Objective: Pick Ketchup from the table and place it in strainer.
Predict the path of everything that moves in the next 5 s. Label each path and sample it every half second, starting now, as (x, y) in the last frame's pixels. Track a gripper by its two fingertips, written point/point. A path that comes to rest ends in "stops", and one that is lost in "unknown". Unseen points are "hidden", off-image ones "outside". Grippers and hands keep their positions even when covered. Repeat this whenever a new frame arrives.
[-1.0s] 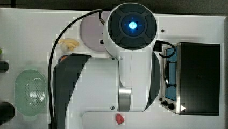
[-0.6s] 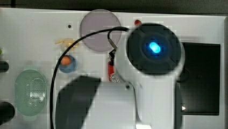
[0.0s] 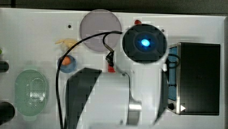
red ketchup bottle: (114, 71) hidden hidden (114, 71) (114, 70) (114, 65) (113, 60) (69, 66) (47, 75) (39, 85) (34, 91)
robot gripper: (122, 59)/(151, 60) (109, 65)/(132, 67) (106, 70)/(126, 73) (106, 71)/(124, 74) (108, 71)/(121, 73) (107, 68)/(119, 70) (105, 63)/(119, 67) (62, 71)/(75, 74) (40, 81)/(53, 83) (32, 90)/(45, 92) (41, 93)/(55, 96)

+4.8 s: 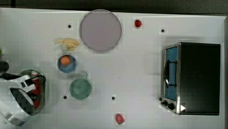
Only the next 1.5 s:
robot gripper: (28, 95)/(40, 97) (61, 91)/(79, 94) (93, 86)/(119, 90) (126, 81)/(159, 87)

